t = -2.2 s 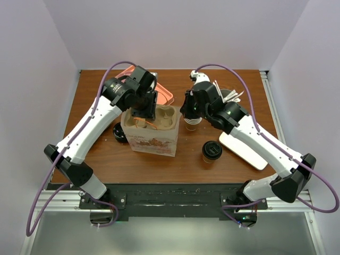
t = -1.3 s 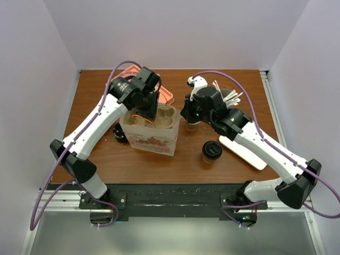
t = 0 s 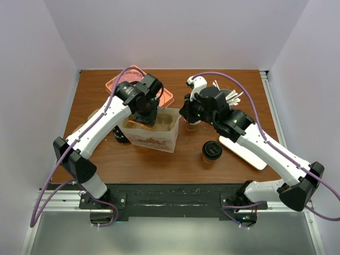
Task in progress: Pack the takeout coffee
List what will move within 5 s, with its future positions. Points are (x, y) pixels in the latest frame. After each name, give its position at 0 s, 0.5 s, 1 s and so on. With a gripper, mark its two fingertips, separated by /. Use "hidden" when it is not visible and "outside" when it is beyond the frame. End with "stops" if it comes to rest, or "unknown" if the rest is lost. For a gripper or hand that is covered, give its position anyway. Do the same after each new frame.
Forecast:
paper bag with orange handles: (150, 129) (151, 130) (151, 131) (150, 131) (149, 129) (149, 126) (149, 125) (151, 129) (158, 140) stops
brown pulp cup carrier: (149, 122) (150, 123) (150, 124) (150, 126) (149, 129) (151, 129) (151, 128) (151, 133) (156, 145) hidden hidden
robot's left gripper: (144, 123)/(152, 124) (146, 123)/(153, 124) (144, 125)/(156, 127) (146, 125)/(161, 126) (143, 119)/(158, 119) (145, 119)/(160, 119) (148, 118)/(162, 117) (148, 111)/(162, 112) (146, 135)/(158, 136) (147, 138)/(159, 140) (148, 137)/(160, 138)
robot's right gripper: (180, 111)/(180, 111) (180, 112)/(180, 112) (179, 112)/(179, 112) (181, 113)/(181, 113) (179, 110)/(179, 110) (173, 113)/(180, 111) (177, 114)/(180, 113) (177, 114)/(177, 114) (182, 120)/(182, 120) (177, 121)/(184, 120) (174, 111)/(179, 104)

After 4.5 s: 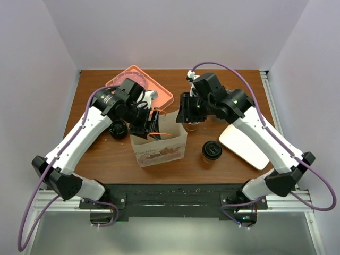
robot's left gripper: (148, 138)/(160, 139) (148, 137)/(160, 138) (148, 136)/(160, 138) (145, 138)/(157, 140) (146, 118)/(160, 119) (123, 108)/(138, 105) (124, 127)/(138, 124) (125, 126)/(139, 124) (120, 131)/(134, 130) (130, 131)/(135, 131) (137, 130)/(137, 130)
robot's right gripper: (177, 120)/(185, 120) (172, 111)/(177, 103) (164, 112)/(165, 110) (165, 107)/(165, 107) (168, 107)/(168, 107) (171, 106)/(182, 99) (178, 116)/(187, 112) (180, 128)/(180, 128) (185, 129)/(185, 129) (189, 130)/(189, 130) (181, 131)/(194, 129)

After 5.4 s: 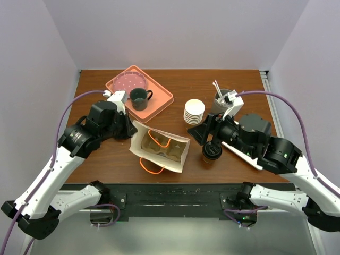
paper bag with orange handles: (160, 148) (160, 150) (159, 151) (159, 154) (159, 155) (159, 156) (159, 156) (158, 151) (160, 148) (163, 146) (164, 145)
robot's left gripper: (136, 130)/(136, 130) (134, 135)/(134, 135) (134, 136)/(134, 136) (133, 139)/(133, 139) (132, 142)/(132, 142) (132, 142)/(132, 142) (133, 141)/(133, 141) (134, 135)/(134, 135) (135, 140)/(139, 140) (136, 141)/(146, 139) (127, 119)/(141, 120)
robot's right gripper: (187, 129)/(199, 126) (196, 133)/(211, 133) (200, 142)/(219, 145) (200, 139)/(218, 142) (201, 143)/(220, 146) (202, 145)/(221, 148) (201, 148)/(220, 151) (198, 127)/(217, 128) (191, 126)/(208, 127) (196, 132)/(208, 137) (181, 135)/(193, 141)

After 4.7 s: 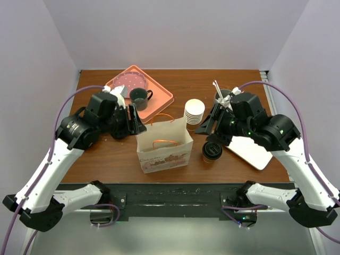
paper bag with orange handles: (164, 145) (164, 145) (163, 144) (156, 141) (154, 138) (155, 138) (155, 138) (156, 139) (158, 142) (161, 144) (164, 147)
brown pulp cup carrier: hidden hidden hidden (159, 146) (158, 145) (158, 145) (158, 145) (158, 145) (161, 146) (164, 147) (168, 146)
robot's left gripper: (133, 129)/(145, 128) (127, 118)/(141, 120) (134, 124)/(145, 126) (126, 108)/(139, 108) (131, 115)/(144, 115) (134, 119)/(146, 119) (137, 121)/(149, 120) (134, 111)/(146, 110) (131, 110)/(144, 111) (137, 127)/(148, 129) (130, 127)/(143, 129)
robot's right gripper: (195, 131)/(206, 138) (179, 136)/(190, 143) (185, 138)/(191, 141) (184, 124)/(184, 124) (171, 106)/(182, 103) (179, 127)/(190, 128) (162, 141)/(173, 142) (170, 142)/(170, 142) (185, 139)/(185, 139) (186, 136)/(186, 136) (185, 134)/(185, 134)

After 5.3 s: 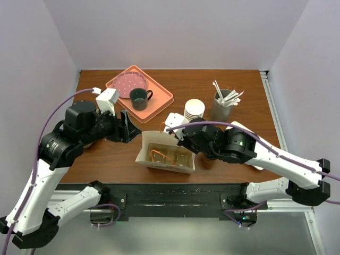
paper bag with orange handles: (166, 152) (165, 149) (161, 147) (161, 147) (159, 148) (159, 148) (160, 149) (159, 152) (159, 152) (160, 151) (161, 149)
brown pulp cup carrier: (169, 157) (169, 153) (166, 146) (165, 148) (163, 149) (161, 147) (162, 150) stops
brown coffee cup with black lid: (211, 152) (211, 152) (211, 152) (211, 152) (211, 152) (211, 152) (211, 152) (211, 152) (210, 152) (210, 145) (207, 120)
robot's left gripper: (128, 127)/(141, 130) (131, 133)/(143, 135) (136, 132)/(145, 134) (139, 135)/(139, 135) (133, 141)/(133, 141) (133, 141)/(133, 141) (134, 147)/(134, 147) (134, 147)/(134, 147) (134, 147)/(134, 147) (134, 146)/(134, 146) (136, 143)/(136, 143)
robot's right gripper: (185, 137)/(185, 137) (182, 135)/(182, 135) (181, 133)/(181, 133) (172, 139)/(181, 129) (190, 116)/(203, 115) (206, 137)/(225, 138) (205, 147)/(222, 146) (203, 148)/(220, 146) (203, 148)/(218, 146) (206, 147)/(220, 145) (206, 110)/(222, 107)

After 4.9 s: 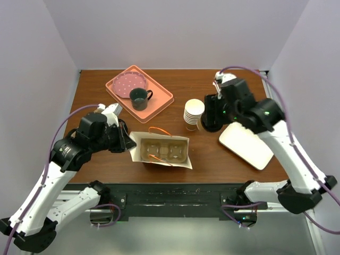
paper bag with orange handles: (160, 150) (162, 145) (163, 143) (166, 145) (166, 148) (165, 150) (164, 152) (161, 150) (161, 153) (164, 147) (167, 136)
brown coffee cup with black lid: (209, 122) (197, 117) (186, 132) (172, 139) hidden hidden hidden hidden hidden hidden hidden
robot's left gripper: (135, 144)/(135, 144) (136, 138)/(136, 138) (137, 137)/(137, 137) (141, 138)/(141, 138) (138, 137)/(144, 137) (126, 127)/(137, 128) (132, 135)/(141, 137) (140, 138)/(140, 138) (137, 141)/(137, 141) (139, 143)/(139, 143) (146, 124)/(146, 124)
robot's right gripper: (205, 118)/(221, 116) (203, 117)/(215, 108) (195, 132)/(204, 120) (172, 142)/(182, 127) (180, 153)/(188, 136) (168, 166)/(176, 149) (168, 163)/(177, 147) (167, 161)/(175, 144) (164, 158)/(172, 142) (170, 164)/(176, 148) (176, 137)/(184, 123)

